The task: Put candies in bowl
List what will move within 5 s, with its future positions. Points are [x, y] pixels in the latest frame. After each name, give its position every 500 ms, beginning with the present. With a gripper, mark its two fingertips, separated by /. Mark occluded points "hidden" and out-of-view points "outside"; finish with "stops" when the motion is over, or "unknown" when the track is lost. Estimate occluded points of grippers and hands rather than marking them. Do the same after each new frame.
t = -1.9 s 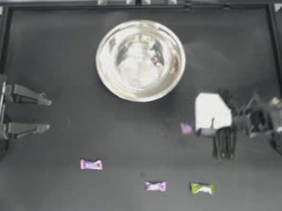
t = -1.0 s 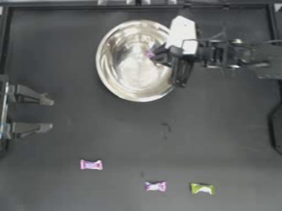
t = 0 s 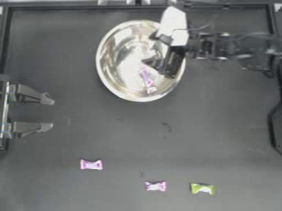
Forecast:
pink and white wrapped candy: [91, 165] [91, 165] [91, 165] [91, 165] [91, 165] [91, 165] [91, 165] hidden hidden hidden [108, 134]
left gripper: [54, 102]/[52, 126] [54, 102]/[52, 126] [55, 103]/[53, 126] [57, 106]/[56, 129] [69, 128]/[67, 149] [81, 149]/[78, 169] [89, 152]/[86, 171] [91, 154]/[89, 173] [92, 157]/[90, 171] [91, 161]/[90, 166] [108, 131]/[108, 137]
right gripper: [149, 37]/[142, 61] [176, 67]/[175, 95] [199, 89]/[202, 120] [218, 102]/[224, 134] [219, 102]/[225, 134] [219, 102]/[225, 134] stops

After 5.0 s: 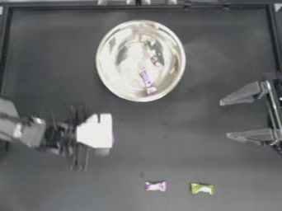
pink and white wrapped candy: [107, 139] [123, 75] [139, 47] [140, 51] [125, 66] stops
left gripper: [106, 137]/[106, 142] [123, 73]/[124, 78] [139, 45]/[140, 50] [140, 46]/[143, 52] [135, 36]/[142, 54] [107, 62]/[113, 85] [71, 91]/[71, 115] [53, 99]/[51, 123] [50, 101]/[47, 125] stops
right gripper: [220, 103]/[227, 135] [220, 103]/[227, 135] [221, 104]/[227, 136] [221, 103]/[228, 135] [222, 100]/[229, 132] [227, 98]/[233, 130] [227, 97]/[234, 130] [226, 92]/[229, 122] [225, 127]/[226, 157] [211, 158]/[212, 182] [205, 168]/[207, 191]

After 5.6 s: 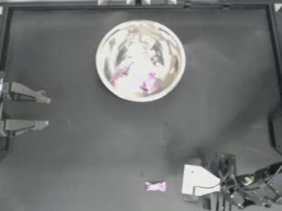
green and white wrapped candy: hidden hidden hidden [187, 163] [178, 127] [165, 78] [150, 50] [140, 57] [139, 59] stops
left gripper: [50, 101]/[48, 123] [51, 101]/[48, 123] [51, 100]/[49, 122] [54, 101]/[52, 122] [55, 101]/[54, 121] [58, 100]/[58, 121] [59, 99]/[59, 119] [59, 98]/[59, 119] [59, 97]/[59, 117] [57, 96]/[57, 116] [55, 95]/[54, 115]
right gripper: [201, 175]/[203, 199] [201, 180]/[202, 195] [201, 185]/[201, 191] [191, 166]/[191, 171] [179, 124]/[178, 130] [165, 76]/[163, 82] [150, 48]/[148, 53] [142, 37]/[134, 58] [142, 42]/[137, 64] [176, 62]/[175, 89] [201, 90]/[203, 119]

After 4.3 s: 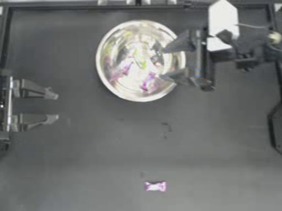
right gripper: [162, 51]/[159, 77] [200, 83]/[202, 112] [198, 102]/[201, 132] [188, 122]/[190, 152] [173, 144]/[174, 172] [166, 163]/[169, 190] [157, 172]/[160, 197] [152, 173]/[155, 196] [151, 175]/[153, 194] [151, 181]/[152, 190] [152, 168]/[152, 173]

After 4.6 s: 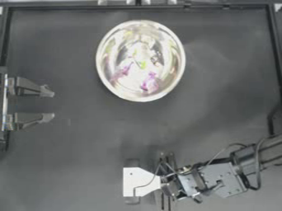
green and white wrapped candy: [139, 59] [139, 59] [139, 59] [139, 59] [139, 59] [139, 59] [142, 56] [144, 53] stops
purple and white wrapped candy: hidden hidden hidden [149, 113] [147, 65] [142, 49] [137, 68] [134, 84] stops
left gripper: [54, 94]/[54, 115] [54, 95]/[54, 116] [54, 95]/[54, 116] [54, 95]/[54, 116] [55, 96]/[55, 117] [55, 97]/[55, 117] [53, 96]/[53, 117] [52, 96]/[52, 116] [51, 94]/[51, 115] [50, 90]/[50, 113] [50, 89]/[50, 112]
right gripper: [152, 183]/[152, 188] [152, 162]/[152, 167] [152, 140]/[151, 146] [150, 110]/[149, 116] [147, 63]/[146, 69] [143, 47]/[140, 53] [143, 42]/[139, 57] [150, 50]/[146, 76] [169, 75]/[170, 105] [193, 87]/[196, 118] [218, 88]/[222, 120]

